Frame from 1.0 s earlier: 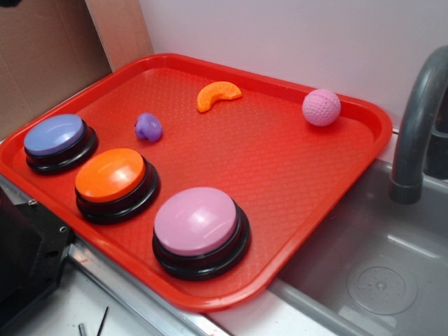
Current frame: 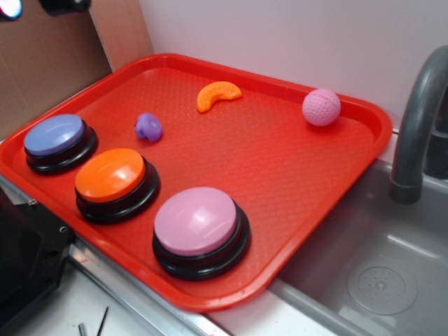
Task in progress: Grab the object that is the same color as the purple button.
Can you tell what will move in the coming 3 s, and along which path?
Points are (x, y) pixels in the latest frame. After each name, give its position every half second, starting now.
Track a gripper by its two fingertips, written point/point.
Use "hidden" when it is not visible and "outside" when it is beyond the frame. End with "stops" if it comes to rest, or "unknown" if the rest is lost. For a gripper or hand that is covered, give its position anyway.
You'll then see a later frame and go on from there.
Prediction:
small purple toy duck: (148, 127) (148, 127) (148, 127) (148, 127) (149, 124) (145, 112) (141, 101)
robot's right gripper: (16, 18)/(73, 12) (79, 61)/(133, 44) (113, 101)/(164, 86) (134, 126)/(183, 117) (139, 132)/(181, 124) (144, 135)/(177, 129) (137, 110)/(172, 103)

